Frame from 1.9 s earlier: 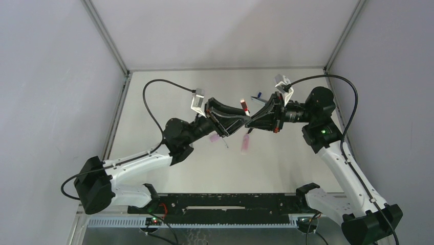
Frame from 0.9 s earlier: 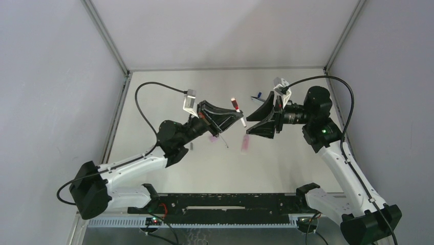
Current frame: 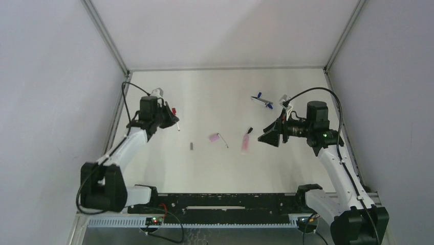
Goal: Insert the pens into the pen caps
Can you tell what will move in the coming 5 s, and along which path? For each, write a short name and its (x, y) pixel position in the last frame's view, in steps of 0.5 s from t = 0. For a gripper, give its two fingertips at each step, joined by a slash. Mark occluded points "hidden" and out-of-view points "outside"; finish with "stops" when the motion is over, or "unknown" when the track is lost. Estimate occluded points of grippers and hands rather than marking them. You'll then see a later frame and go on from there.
white pen with red cap: (176, 119) (164, 118) (151, 116) (149, 116) (149, 116) (149, 116) hidden (149, 116) stops
robot's left gripper: (177, 119)/(177, 119) (161, 118)/(161, 118) (149, 116)/(151, 116) (145, 115)/(151, 113) (152, 103)/(160, 101) (152, 109)/(164, 103) (155, 111)/(167, 106) (169, 119)/(183, 119) (175, 134)/(185, 129) stops
robot's right gripper: (259, 138)/(264, 131) (262, 138)/(269, 131) (267, 133)/(274, 127) (267, 129)/(274, 124) (268, 125)/(274, 119) (258, 125)/(263, 119) (250, 132)/(253, 124) (248, 130)/(252, 122) (243, 137)/(247, 134) (244, 141)/(250, 140) (244, 143)/(250, 143)

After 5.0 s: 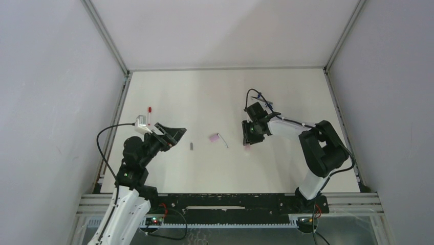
pink highlighter body: (246, 141) (241, 143) (241, 143) (241, 143) (239, 134) (237, 127) (237, 123) (237, 123) (236, 123) (230, 121) (229, 120)
robot's left gripper: (176, 134)/(185, 129) (177, 135)/(185, 129) (178, 135)/(186, 129) (182, 133)/(189, 127) (200, 132)/(206, 126) (217, 116)/(222, 109) (229, 117)/(234, 111) (233, 117)/(234, 116) (234, 115)/(235, 115) (226, 110)/(226, 110) (231, 118)/(231, 118)
robot's right gripper: (244, 144)/(250, 143) (238, 145)/(242, 144) (237, 147)/(243, 144) (238, 146)/(242, 144) (243, 131)/(246, 129) (237, 123)/(239, 121) (234, 124)/(236, 122) (232, 124)/(235, 122) (235, 124)/(240, 120) (251, 131)/(252, 116) (240, 138)/(237, 119)

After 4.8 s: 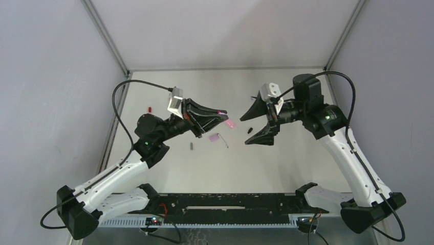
pink highlighter body: (227, 120) (233, 120) (234, 117) (233, 115) (235, 117) (243, 118) (254, 120) (264, 122) stops
robot's left gripper: (227, 115)/(227, 115) (233, 116)/(233, 117) (232, 111)/(232, 111) (232, 110)/(232, 110) (228, 103)/(229, 112) (192, 111)/(204, 118) (200, 133)/(214, 137) (204, 135)/(216, 140) (210, 135)/(218, 139) (213, 136)/(219, 140) (215, 138)/(216, 139)
robot's right gripper: (246, 142)/(242, 120) (233, 136)/(230, 121) (232, 134)/(229, 123) (229, 130)/(228, 124) (230, 128)/(229, 126) (247, 130)/(247, 128) (259, 133)/(259, 131) stops

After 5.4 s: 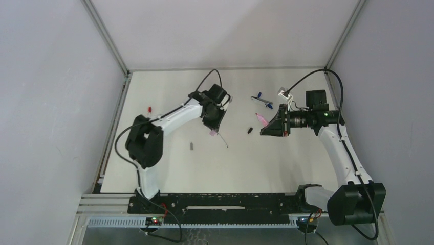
pink highlighter body: (263, 121) (254, 116) (246, 111) (238, 112) (235, 121) (232, 127) (227, 119) (223, 112) (219, 107) stops
pink highlighter cap: (213, 132) (215, 109) (216, 86) (212, 85) (213, 94) (212, 101) (208, 97) (204, 92) stops
robot's left gripper: (215, 130)/(217, 131) (214, 103)/(216, 104) (214, 80)/(214, 80) (209, 79)/(207, 80) (216, 95)/(215, 97) (212, 100)/(210, 103) (203, 73)/(202, 74) (197, 82)/(199, 81) (200, 85)/(201, 84) stops
robot's right gripper: (261, 133)/(261, 131) (254, 132)/(254, 129) (240, 122)/(240, 119) (233, 114)/(233, 111) (228, 137)/(227, 134) (226, 137)/(225, 134) (230, 123)/(231, 119) (223, 117)/(224, 114) (215, 119)/(217, 116) stops

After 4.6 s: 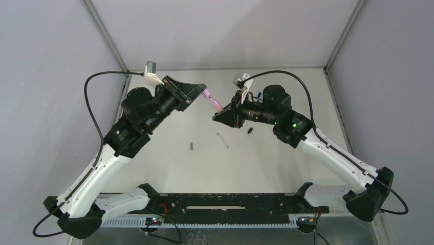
pink highlighter body: (218, 106) (217, 107) (217, 106) (216, 104) (216, 102) (215, 100) (215, 98) (213, 95) (216, 94) (224, 99) (230, 106)
pink highlighter cap: (205, 93) (205, 93) (207, 93) (208, 94) (210, 95) (210, 94) (209, 91) (207, 87) (208, 85) (215, 89) (222, 96)
robot's left gripper: (203, 87)/(204, 86) (203, 87)/(204, 86) (204, 88)/(206, 86) (205, 88)/(206, 87) (206, 89)/(208, 88) (207, 88)/(208, 86) (206, 86)/(208, 85) (210, 93)/(215, 90) (204, 97)/(212, 93) (189, 96)/(198, 103) (211, 84)/(216, 90)
robot's right gripper: (214, 118)/(215, 116) (213, 119)/(215, 117) (213, 119)/(215, 116) (213, 116)/(214, 114) (213, 114)/(215, 112) (211, 110)/(213, 108) (211, 109)/(212, 107) (209, 105)/(210, 103) (211, 104)/(212, 102) (220, 110)/(220, 108) (227, 120)/(227, 118)

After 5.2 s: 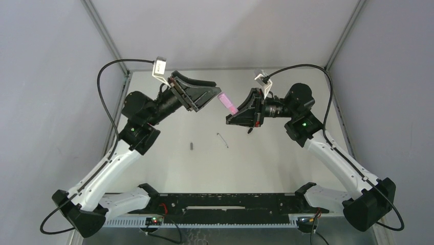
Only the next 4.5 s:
pink highlighter body: (232, 109) (232, 108) (231, 108) (231, 108) (231, 108) (233, 107) (233, 105) (230, 111) (237, 116) (239, 114)
pink highlighter cap: (224, 99) (223, 97) (223, 98) (224, 100) (224, 101) (226, 100) (225, 99) (223, 105) (228, 107) (230, 105)
robot's left gripper: (215, 83)/(219, 88) (217, 80)/(217, 85) (223, 83)/(224, 86) (226, 85)/(226, 88) (229, 89)/(229, 90) (231, 90)/(232, 91) (233, 87)/(233, 89) (218, 92)/(222, 95) (189, 96)/(194, 104) (219, 106)/(224, 114)
robot's right gripper: (227, 121)/(227, 119) (227, 121)/(226, 118) (226, 120)/(225, 118) (225, 120)/(225, 118) (225, 120)/(225, 118) (228, 119)/(227, 118) (227, 115)/(226, 113) (226, 123)/(225, 121) (233, 128)/(232, 126) (234, 124)/(234, 122)

